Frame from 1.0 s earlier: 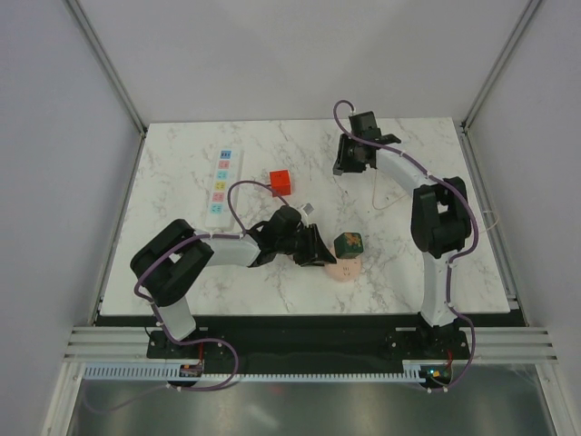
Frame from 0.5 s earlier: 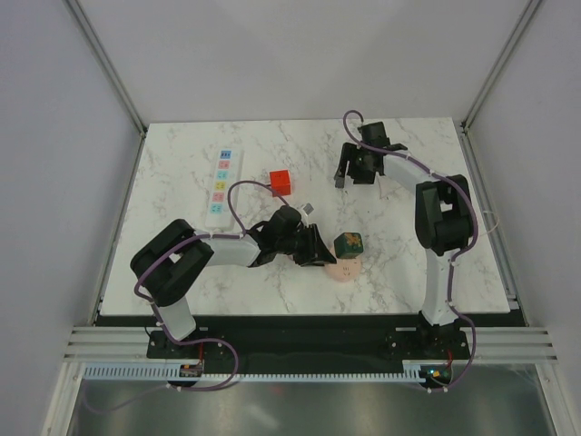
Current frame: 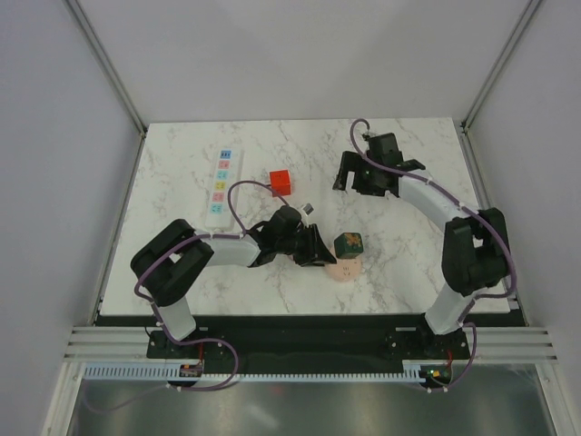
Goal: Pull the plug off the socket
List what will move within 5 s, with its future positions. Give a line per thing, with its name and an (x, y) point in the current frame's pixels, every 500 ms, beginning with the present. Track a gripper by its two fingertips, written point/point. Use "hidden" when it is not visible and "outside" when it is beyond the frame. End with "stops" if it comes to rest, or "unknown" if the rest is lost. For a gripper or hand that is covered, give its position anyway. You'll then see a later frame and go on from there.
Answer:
dark green cube plug: (349, 245) (349, 245) (349, 246) (350, 246) (350, 247) (352, 246) (356, 248) (359, 250) (360, 249) (362, 247) (364, 237)
round pink socket: (343, 263) (343, 264) (345, 264) (345, 264) (345, 265) (346, 265) (351, 266) (353, 269) (355, 267) (358, 266) (352, 264)
robot's left gripper: (329, 263)/(334, 261) (329, 263)/(335, 261) (330, 264)/(336, 262) (331, 264)/(336, 262) (328, 266)/(339, 263) (335, 266)/(341, 265) (338, 268)/(345, 266) (340, 269)/(347, 267) (341, 270)/(348, 268) (343, 267)/(350, 266) (338, 267)/(345, 265)
robot's right gripper: (335, 187)/(361, 192) (338, 229)/(364, 229) (341, 240)/(364, 241) (340, 247)/(358, 248) (341, 247)/(358, 249) (341, 247)/(359, 249) (345, 248)/(363, 250) (350, 249)/(368, 252) (349, 255)/(369, 253) (354, 250)/(373, 250) (356, 237)/(374, 239)

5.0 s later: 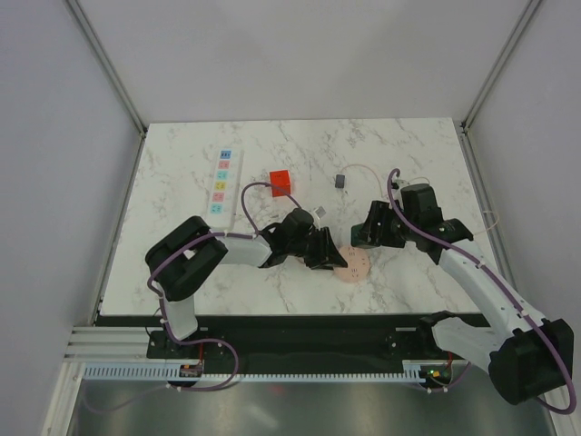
dark green cube plug: (364, 236) (359, 205) (349, 188) (345, 196) (341, 209) (338, 217) stops
round pink socket: (351, 264) (351, 264) (348, 266) (348, 266) (348, 267) (348, 267) (369, 274) (386, 274) (405, 273) (410, 272) (410, 272)
robot's left gripper: (338, 267)/(345, 265) (339, 268)/(345, 266) (336, 270)/(342, 268) (335, 270)/(342, 268) (335, 270)/(341, 269) (336, 271)/(342, 269) (359, 276)/(366, 275) (375, 274)/(388, 273) (388, 274)/(410, 275) (339, 274)/(360, 276) (270, 271)/(285, 272)
robot's right gripper: (356, 237)/(374, 239) (351, 205)/(369, 208) (341, 188)/(359, 191) (335, 194)/(352, 197) (331, 191)/(356, 194) (349, 183)/(378, 186) (372, 194)/(403, 198) (381, 209)/(413, 212) (385, 211)/(418, 216) (379, 214)/(411, 217) (353, 246)/(374, 250)

